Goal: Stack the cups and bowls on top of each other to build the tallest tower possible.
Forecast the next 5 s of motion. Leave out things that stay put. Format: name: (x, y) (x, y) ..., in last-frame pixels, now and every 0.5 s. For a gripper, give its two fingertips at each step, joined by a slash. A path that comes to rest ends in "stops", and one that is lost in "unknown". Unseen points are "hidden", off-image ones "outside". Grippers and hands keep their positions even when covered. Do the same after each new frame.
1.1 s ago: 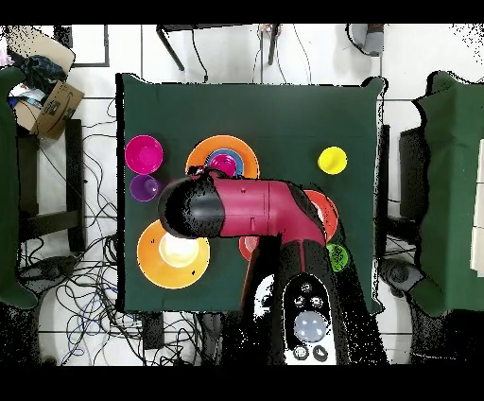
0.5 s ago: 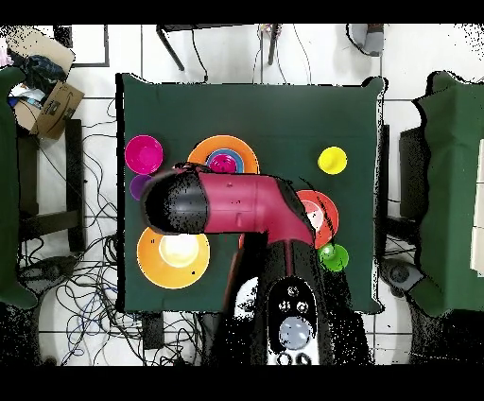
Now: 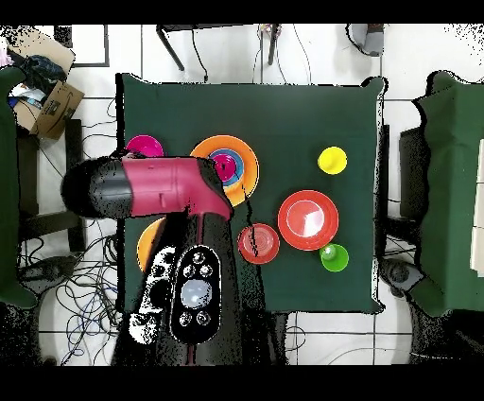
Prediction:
gripper: (150, 158)/(166, 166) (147, 148)/(161, 158) (166, 135)/(179, 145) (171, 120)/(184, 130) (179, 119)/(192, 128) (179, 134)/(190, 143) (165, 135)/(176, 145) (152, 136)/(164, 145) (146, 138)/(158, 147) (150, 145)/(162, 153) (155, 147)/(167, 155)

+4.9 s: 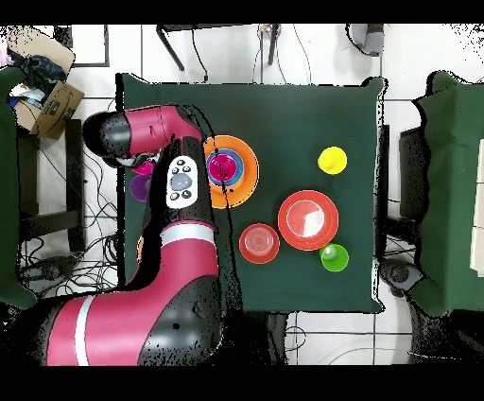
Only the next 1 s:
gripper: (153, 145)/(165, 152) (158, 149)/(170, 157) (166, 148)/(177, 155)

